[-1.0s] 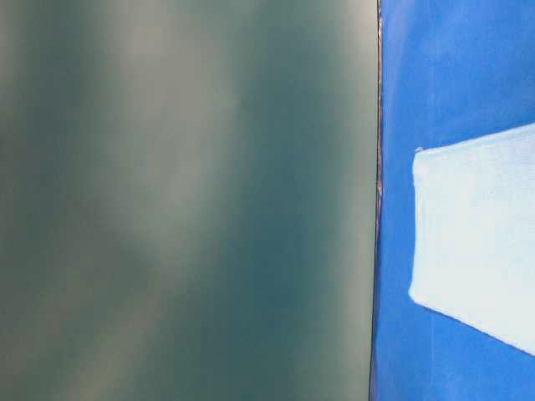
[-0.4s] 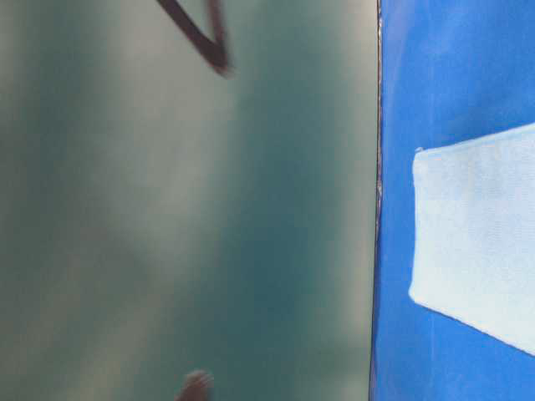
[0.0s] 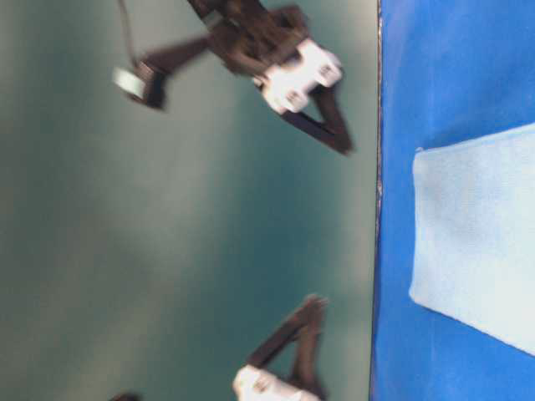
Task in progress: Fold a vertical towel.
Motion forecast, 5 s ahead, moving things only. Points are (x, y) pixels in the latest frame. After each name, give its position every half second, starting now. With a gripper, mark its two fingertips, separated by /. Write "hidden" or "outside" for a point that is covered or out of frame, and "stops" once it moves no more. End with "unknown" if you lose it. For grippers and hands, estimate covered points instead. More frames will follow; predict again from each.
light blue towel: (477, 236) (477, 236) (476, 234) (474, 234) (459, 235) (443, 231) (461, 231) (480, 231) (491, 233) stops
left gripper: (312, 297)/(324, 301) (417, 277)/(426, 282) (424, 286)/(430, 289) (417, 281)/(422, 285) (379, 271)/(385, 275) (343, 276)/(350, 280) (402, 294)/(411, 299) (462, 311)/(471, 318) (480, 315)/(492, 325) (513, 352)/(523, 364) outside
right gripper: (346, 155)/(352, 150) (429, 175)/(434, 169) (422, 176)/(427, 171) (416, 174)/(422, 169) (382, 166)/(388, 161) (347, 165)/(353, 159) (390, 157)/(397, 150) (434, 149)/(442, 141) (462, 150)/(471, 141) (511, 144)/(523, 132) (355, 131)/(372, 111)

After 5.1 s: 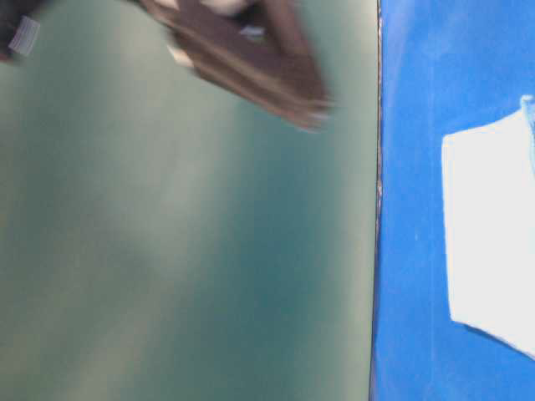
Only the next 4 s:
right gripper: (313, 129)/(330, 106) (88, 29)/(105, 19) outside outside outside outside outside outside outside

